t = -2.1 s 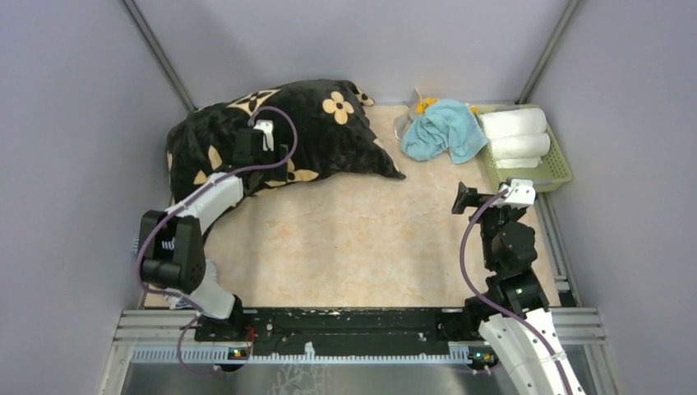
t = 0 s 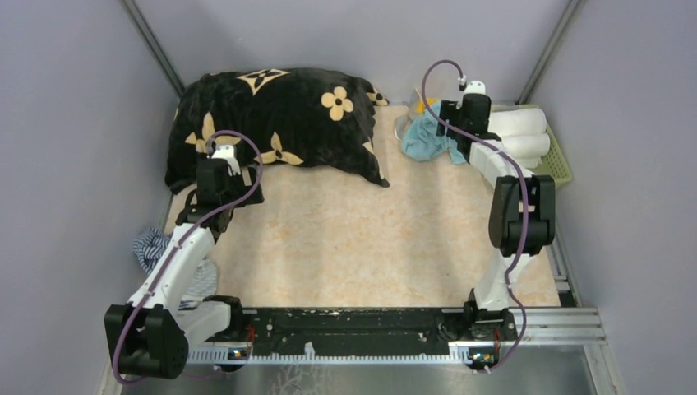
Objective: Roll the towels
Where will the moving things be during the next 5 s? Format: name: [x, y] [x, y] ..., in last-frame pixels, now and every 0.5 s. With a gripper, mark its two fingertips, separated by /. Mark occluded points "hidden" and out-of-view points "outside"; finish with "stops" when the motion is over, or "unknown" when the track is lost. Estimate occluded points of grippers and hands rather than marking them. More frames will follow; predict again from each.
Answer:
light blue towel: [440, 133] [439, 133] [429, 141] [382, 174] [352, 197] [370, 224] [379, 227] stops
robot's left gripper: [229, 191]/[259, 188] [234, 195]/[264, 192] [243, 195]/[271, 193] [257, 195]/[283, 194] [260, 197]/[284, 197] [292, 221]/[315, 225] [307, 257]/[326, 264] [315, 261]/[327, 268] [318, 263]/[324, 266] [318, 262]/[318, 262] [316, 258]/[316, 258]
robot's right gripper: [442, 125]/[466, 126] [444, 127]/[445, 127] [438, 99]/[439, 99] [366, 122]/[367, 121] [378, 129]/[379, 128] [433, 170]/[448, 166] [413, 195]/[435, 189] [406, 205]/[428, 199] [403, 208]/[424, 202] [387, 207]/[406, 201] [381, 193]/[394, 192]

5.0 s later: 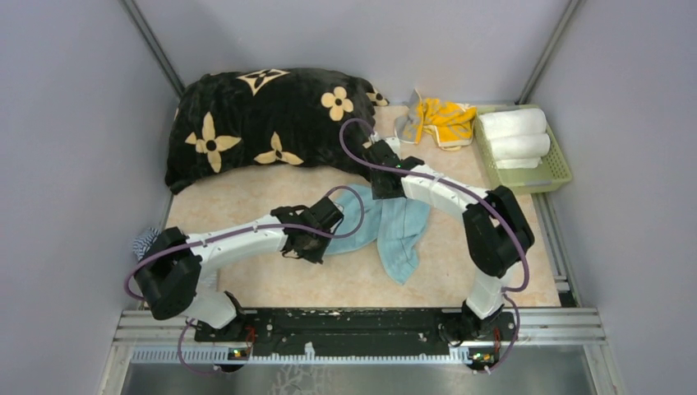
light blue towel: [379, 227] [379, 227] [378, 225] [371, 213] [353, 183] [359, 197] [347, 233] [358, 222] [358, 214] stops
robot's left gripper: [316, 259]/[316, 259] [317, 257]/[317, 257] [314, 252]/[314, 252] [284, 213]/[284, 213] [229, 148]/[229, 148] [190, 158]/[190, 158] [238, 183]/[238, 183] [261, 177]/[261, 177] [261, 171]/[261, 171] [256, 168]/[256, 168] [251, 171]/[251, 171]
robot's right gripper: [381, 193]/[394, 192] [385, 194]/[395, 194] [392, 196]/[393, 196] [418, 168]/[419, 168] [469, 149]/[470, 148] [486, 159]/[488, 159] [450, 176]/[451, 175] [460, 168]/[461, 168] stops

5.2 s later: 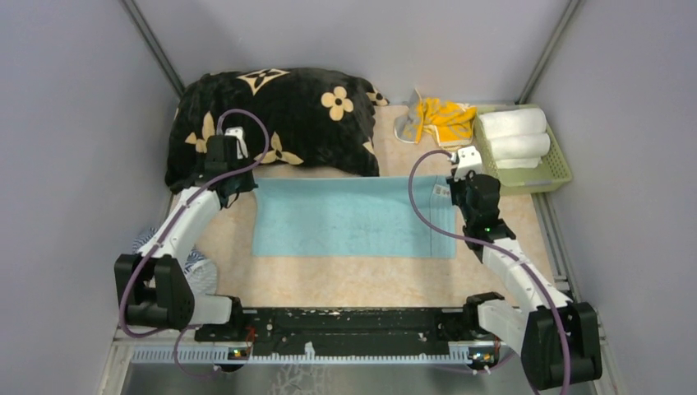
light blue towel: [355, 217] [355, 225] [355, 231] stops
robot's left gripper: [250, 182]/[250, 182] [248, 204]/[248, 204] [252, 227]/[252, 227] [243, 229]/[256, 220] [252, 231]/[268, 221] [249, 236]/[265, 225] [251, 239]/[257, 235] [252, 247]/[257, 243] [255, 247]/[256, 246] [253, 241]/[253, 241] [255, 254]/[255, 254]
robot's right gripper: [459, 178]/[460, 178] [460, 201]/[461, 200] [459, 215]/[460, 214] [457, 218]/[466, 211] [451, 195]/[475, 191] [435, 214]/[453, 218] [425, 216]/[442, 220] [423, 217]/[439, 221] [422, 218]/[438, 222] [422, 220]/[437, 224] [428, 228]/[444, 233]

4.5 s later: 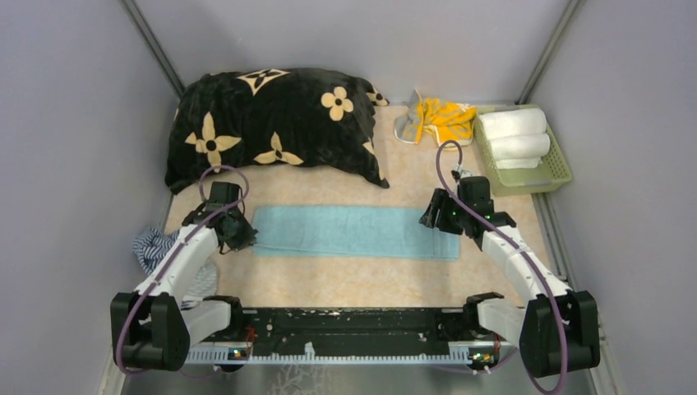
light blue towel: [355, 231] [357, 234] [358, 237] [359, 241] [359, 241] [360, 239] [360, 237] [359, 237] [360, 237] [373, 233] [389, 227]
robot's left gripper: [253, 242]/[253, 242] [255, 255]/[255, 255] [250, 259]/[250, 259] [256, 273]/[258, 270] [247, 250]/[255, 241] [262, 239]/[266, 236] [258, 228]/[267, 222] [242, 211]/[258, 206] [243, 213]/[259, 209] [250, 212]/[265, 209] [270, 222]/[283, 217]
robot's right gripper: [422, 220]/[437, 224] [428, 229]/[444, 234] [432, 231]/[448, 238] [435, 232]/[452, 239] [437, 218]/[455, 223] [435, 223]/[452, 228] [442, 219]/[459, 225] [451, 220]/[469, 224] [451, 233]/[461, 235] [465, 231]/[466, 231] [490, 201]/[491, 202]

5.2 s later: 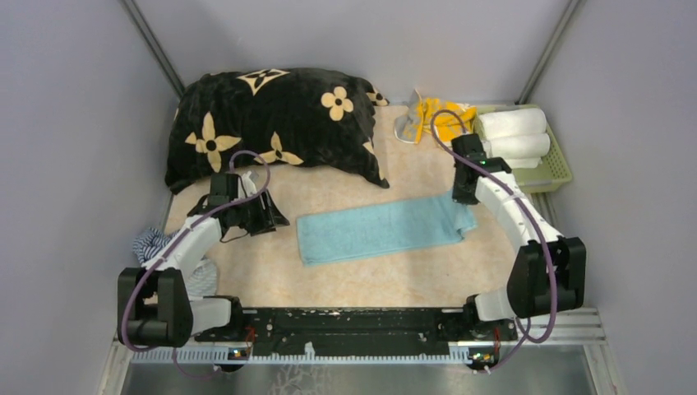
light blue towel: [386, 227] [366, 230] [357, 232] [354, 233] stops
robot's left gripper: [276, 227]/[288, 222] [286, 236]/[295, 231] [296, 245]/[302, 241] [299, 246]/[303, 244] [301, 246]/[304, 245] [301, 247]/[304, 245] [301, 247]/[304, 245] [292, 247]/[299, 243] [302, 229]/[312, 226] [304, 249]/[310, 246] [303, 224]/[313, 218]
robot's right gripper: [465, 202]/[466, 202] [381, 215]/[382, 215] [348, 222]/[349, 222] [333, 226]/[334, 225] [327, 226]/[328, 226] [322, 228]/[323, 228] [316, 228]/[318, 228] [311, 229]/[323, 229] [363, 225]/[374, 227] [382, 238]/[392, 241] [373, 207]/[382, 209]

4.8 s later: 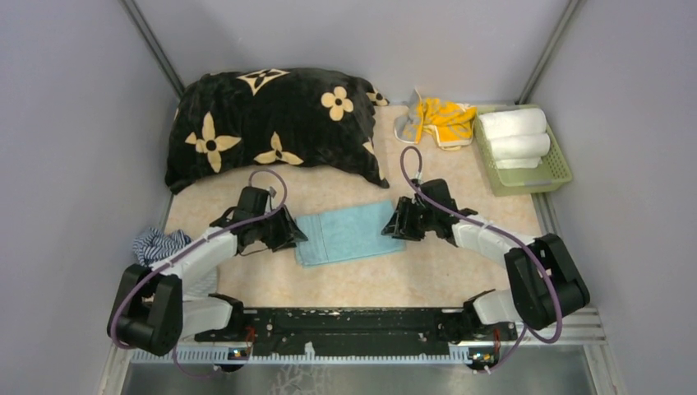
robot's left gripper: [297, 244]/[307, 238] [307, 224]/[316, 219] [312, 215]/[321, 209] [292, 204]/[307, 199] [286, 252]/[300, 243] [321, 224]/[334, 217] [330, 200]/[345, 198] [321, 236]/[336, 235] [324, 220]/[332, 218] [298, 221]/[311, 218] [286, 247]/[299, 238]
robot's right gripper: [383, 231]/[393, 234] [373, 198]/[382, 201] [381, 217]/[390, 220] [378, 232]/[389, 230] [376, 233]/[388, 230] [367, 272]/[379, 267] [369, 264]/[381, 258] [359, 258]/[369, 251] [347, 252]/[356, 246] [338, 252]/[347, 243] [337, 274]/[345, 262]

